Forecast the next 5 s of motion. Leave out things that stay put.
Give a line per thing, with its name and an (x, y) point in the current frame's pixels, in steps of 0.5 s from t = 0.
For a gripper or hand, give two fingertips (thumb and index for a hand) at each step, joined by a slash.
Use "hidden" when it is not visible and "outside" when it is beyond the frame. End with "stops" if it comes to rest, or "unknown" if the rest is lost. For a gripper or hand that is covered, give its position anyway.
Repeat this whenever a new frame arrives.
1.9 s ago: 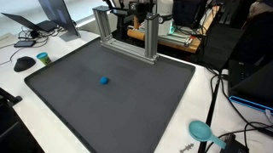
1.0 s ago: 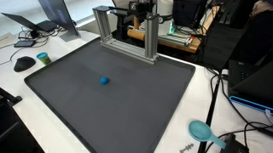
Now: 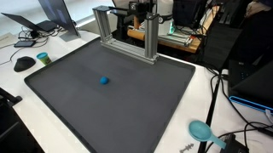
wooden roller with handle: (137, 31) (137, 31) (137, 31) (137, 31) (137, 31) (137, 31) (137, 31) (137, 31) (137, 30) (134, 28) (127, 22)
gripper: outside outside outside outside/(142, 4) (127, 3)/(141, 7) (127, 6)/(141, 9) (128, 7)/(142, 10) (129, 9)/(141, 11) (132, 10)/(139, 11) (130, 6)/(137, 7) outside

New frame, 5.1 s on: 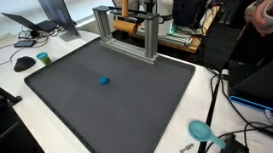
wooden roller with handle: (125, 20) (113, 31) (111, 36) (109, 45) (105, 58) (103, 67) (102, 71) (101, 74) (102, 75) (101, 76) (101, 78)
human hand: (270, 17)/(264, 34) (251, 31)/(244, 45) outside outside outside outside (271, 1)/(266, 11) (268, 2)/(263, 14) (266, 3)/(261, 17) (263, 6)/(257, 20) (261, 9)/(255, 21)
gripper: outside (105, 2)/(113, 3) (104, 7)/(111, 8) (102, 17)/(109, 19) (98, 35)/(105, 38) (97, 46)/(102, 49) (95, 50)/(100, 54) (94, 54)/(99, 58) (95, 54)/(100, 58) (94, 56)/(99, 60) (93, 57)/(99, 61)

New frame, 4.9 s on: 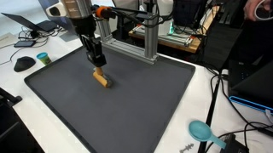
wooden roller with handle: (101, 78) (102, 77) (102, 78) (102, 78) (103, 78) (103, 78) (104, 78) (105, 78) (107, 77) stops
human hand: (261, 9)/(255, 21) (261, 10)/(254, 22) (259, 12)/(251, 24) (258, 14)/(251, 26) (258, 16)/(248, 28) (256, 18)/(245, 30) (253, 20)/(241, 31) (251, 20)/(239, 31) (251, 19)/(240, 30) (257, 13)/(247, 25) (264, 7)/(259, 20)

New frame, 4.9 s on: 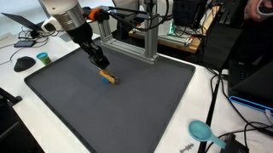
wooden roller with handle: (109, 76) (106, 78) (103, 79) (103, 78) (103, 76) (104, 74) (109, 74) (111, 76) (107, 77) (102, 77) (100, 78)
human hand: (264, 7)/(258, 21) (269, 3)/(264, 15) outside outside outside outside (271, 1)/(267, 11) (270, 2)/(265, 13) (270, 3)/(264, 15) (271, 4)/(265, 15) outside
gripper: (96, 60)/(102, 63) (94, 61)/(100, 64) (94, 61)/(101, 65) (94, 62)/(101, 66) (98, 59)/(105, 62) (97, 55)/(104, 59) (102, 54)/(109, 57) (103, 58)/(110, 60) (100, 59)/(106, 62) (94, 58)/(100, 62) (96, 59)/(101, 63)

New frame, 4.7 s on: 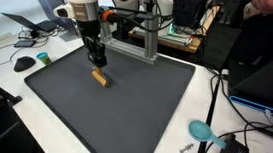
wooden roller with handle: (100, 77) (101, 78) (102, 78) (104, 79) (108, 80) (112, 81) (114, 82) (117, 75) (115, 61) stops
gripper: (94, 58)/(99, 62) (96, 59)/(102, 63) (99, 60)/(106, 65) (100, 62)/(109, 66) (105, 64)/(114, 66) (106, 64)/(115, 65) (108, 65)/(117, 66) (110, 55)/(119, 57) (106, 38)/(113, 41) (108, 36)/(111, 39) (108, 35)/(110, 39)

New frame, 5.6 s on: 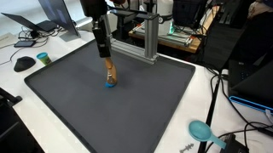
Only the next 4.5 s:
wooden roller with handle: (111, 73) (109, 75) (107, 77) (106, 79) (107, 80) (107, 80) (108, 81) (109, 81) (113, 80) (113, 81)
human hand: outside outside outside outside outside (269, 3)/(261, 14) (266, 4)/(258, 15) (262, 5)/(254, 16) (260, 2)/(252, 12) (258, 1)/(250, 11)
gripper: (106, 47)/(105, 52) (104, 52)/(103, 57) (103, 56)/(101, 61) (101, 58)/(99, 64) (102, 60)/(99, 65) (102, 60)/(100, 66) (101, 61)/(100, 67) (101, 61)/(100, 67) (103, 61)/(102, 67) (104, 62)/(102, 68)

